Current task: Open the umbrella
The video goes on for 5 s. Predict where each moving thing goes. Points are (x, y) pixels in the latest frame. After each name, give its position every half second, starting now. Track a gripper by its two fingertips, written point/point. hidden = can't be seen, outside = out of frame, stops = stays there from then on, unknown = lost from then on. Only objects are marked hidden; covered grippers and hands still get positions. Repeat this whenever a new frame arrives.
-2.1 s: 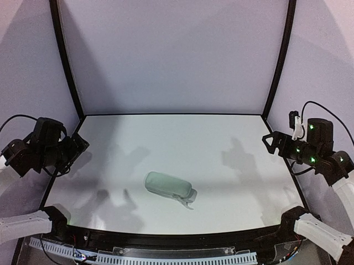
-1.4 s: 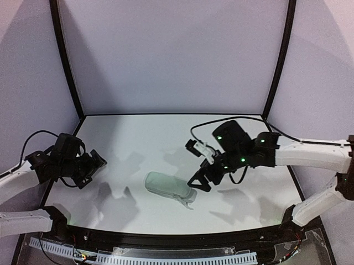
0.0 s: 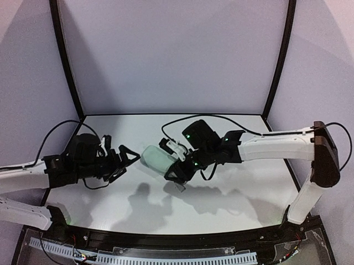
mint green zippered case: (163, 165) (166, 153) (168, 148) (169, 129) (166, 106) (160, 76) (158, 75) (159, 77) (157, 76) (154, 77) (155, 80)
left gripper: (139, 157)/(126, 171) (161, 140)/(148, 151) (166, 138)/(155, 140) (167, 117)/(157, 119) (162, 93)/(152, 96) (153, 63)/(143, 66) (152, 62)/(142, 66) (153, 65)/(144, 67) (151, 65)/(142, 67) (148, 67)/(138, 69) (149, 70)/(140, 72)
right gripper: (165, 177)/(175, 165) (163, 168)/(174, 157) (163, 164)/(175, 153) (185, 147)/(199, 134) (193, 130)/(208, 120) (187, 111)/(201, 107) (180, 113)/(190, 109) (178, 109)/(186, 106) (175, 105)/(182, 104) (169, 105)/(172, 104) (169, 107)/(171, 106)

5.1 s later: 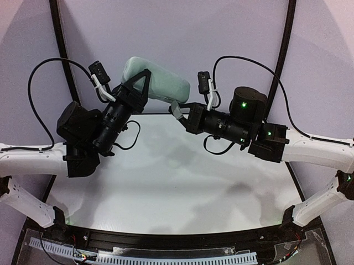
mint green zippered case: (155, 81) (155, 95) (154, 105) (153, 112) (162, 117) (178, 126) (186, 133) (193, 148) (200, 161) (204, 145) (211, 109)
left gripper: (149, 71)/(140, 72) (150, 85)/(141, 85) (150, 93)/(141, 94) (149, 100)/(141, 101) (160, 104)/(151, 104) (177, 113)/(170, 111) (185, 121)/(178, 118) (194, 136)/(188, 132) (203, 150)/(198, 143) (204, 157)/(200, 152) (203, 180)/(201, 177)
right gripper: (169, 107)/(171, 106) (176, 120)/(178, 118) (181, 128)/(182, 126) (180, 132)/(181, 131) (185, 134)/(186, 133) (194, 135)/(195, 134) (198, 137)/(200, 136) (202, 137)/(203, 136) (205, 134)/(206, 132) (210, 119)/(211, 118) (224, 87)/(225, 85)

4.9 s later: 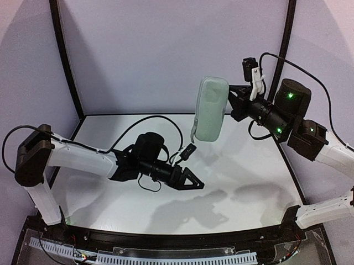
mint green zippered case: (211, 109) (210, 108) (208, 108) (205, 109) (200, 124) (196, 140) (194, 146) (195, 156) (197, 179) (187, 202) (186, 204)
left gripper: (204, 187)/(202, 184) (203, 162)/(199, 157) (202, 139)/(197, 131) (208, 134)/(201, 128) (200, 148)/(194, 142) (192, 163)/(187, 156) (191, 168)/(187, 161) (191, 177)/(187, 169) (189, 197)/(186, 189) (178, 217)/(174, 206) (177, 219)/(174, 208)
right gripper: (225, 87)/(226, 86) (223, 86)/(225, 85) (222, 86)/(223, 85) (220, 88)/(221, 86) (220, 105)/(221, 104) (217, 118)/(218, 117) (212, 119)/(213, 118) (208, 126)/(209, 125) (208, 152)/(209, 151) (194, 187)/(195, 185) (183, 191)/(185, 190)

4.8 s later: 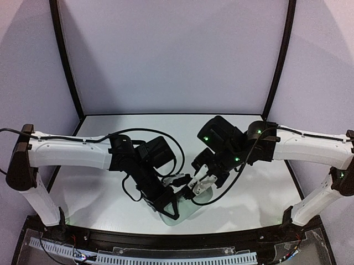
mint green zippered case: (186, 203) (185, 204) (181, 188) (181, 171) (186, 166) (173, 170) (164, 172) (163, 173) (164, 173) (165, 174) (160, 168)
mint and black folding umbrella: hidden hidden hidden hidden hidden (169, 169) (164, 170) (163, 170) (163, 171) (164, 171) (162, 161)
left gripper: (177, 219)/(174, 208) (178, 219)/(174, 208) (177, 205)/(171, 195) (184, 186)/(173, 181) (195, 175)/(183, 178) (176, 162)/(168, 169) (165, 160)/(156, 163) (157, 162)/(148, 164) (146, 166)/(140, 169) (140, 168)/(135, 171) (135, 159)/(125, 168)
right gripper: (186, 191)/(187, 190) (179, 191)/(180, 189) (198, 138)/(210, 117) (217, 113)/(228, 95) (235, 126)/(238, 123) (222, 137)/(226, 134) (195, 150)/(200, 145) (180, 159)/(187, 153) (166, 168)/(177, 163) (156, 175)/(170, 170) (159, 162)/(168, 155)

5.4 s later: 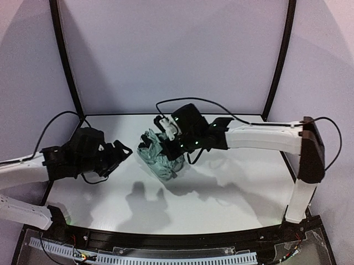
mint green zippered case: (157, 163) (131, 150) stops
mint and black folding umbrella: (161, 154) (169, 143) (187, 169) (195, 176) (195, 170) (193, 164) (186, 146) (178, 128) (170, 114) (160, 103) (158, 102)
left gripper: (132, 152)/(118, 165) (129, 138)/(118, 151) (147, 147)/(136, 156) (159, 155)/(149, 162) (166, 162)/(158, 167) (170, 159)/(160, 163) (169, 141)/(159, 145) (167, 124)/(158, 126) (163, 113)/(154, 114) (156, 107)/(146, 107) (147, 100)/(136, 99)
right gripper: (161, 153)/(168, 145) (169, 138)/(171, 129) (196, 165)/(194, 155) (206, 172)/(203, 161) (204, 166)/(201, 156) (203, 161)/(203, 153) (202, 145)/(207, 146) (202, 129)/(212, 139) (196, 119)/(206, 132) (187, 112)/(192, 125) (187, 110)/(192, 120)

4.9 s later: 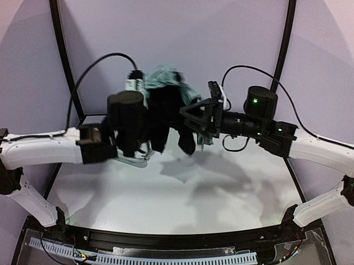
mint and black folding umbrella: (166, 110) (125, 70) (158, 109) (194, 113) (207, 120) (210, 119) (210, 119) (211, 117) (216, 111) (222, 104) (222, 103)
left gripper: (155, 108)/(144, 108) (113, 69)/(104, 67) (142, 93)/(134, 94) (176, 93)/(170, 95) (191, 106)/(184, 106) (195, 111)/(184, 109) (195, 116)/(183, 113) (189, 123)/(178, 120) (180, 137)/(168, 133) (171, 150)/(158, 147) (170, 161)/(161, 159)
right gripper: (180, 111)/(185, 121) (215, 107)/(222, 114) (207, 114)/(219, 121) (194, 110)/(204, 120) (200, 101)/(207, 115) (202, 100)/(206, 111) (202, 100)/(204, 108) (204, 99)/(206, 104) (214, 91)/(216, 96) (224, 83)/(226, 88) (227, 86)/(229, 90)

